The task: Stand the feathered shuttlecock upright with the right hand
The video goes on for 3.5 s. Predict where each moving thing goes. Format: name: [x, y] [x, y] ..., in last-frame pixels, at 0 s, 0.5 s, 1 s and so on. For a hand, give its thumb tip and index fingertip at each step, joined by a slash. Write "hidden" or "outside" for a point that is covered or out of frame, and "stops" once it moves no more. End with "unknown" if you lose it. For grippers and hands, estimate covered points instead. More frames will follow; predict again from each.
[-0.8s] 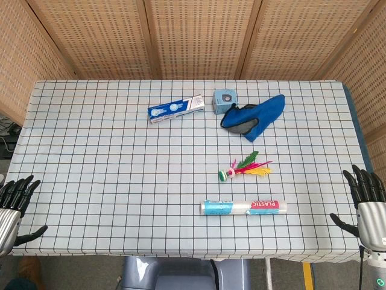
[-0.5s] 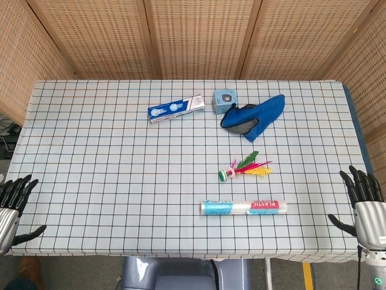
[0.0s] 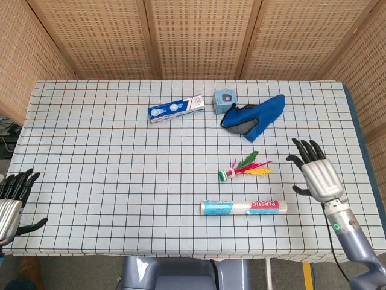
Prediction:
colorful feathered shuttlecock: [244, 169] [244, 169] [244, 169] [244, 169] [248, 164] [258, 159] [259, 162] [257, 163]
right robot hand: [293, 187]/[287, 159] [268, 169]/[264, 154] [266, 166]/[263, 157] [264, 164]/[261, 159] [266, 157]/[263, 152] [266, 153]/[263, 149] [263, 161]/[260, 157] [274, 173]/[265, 148]

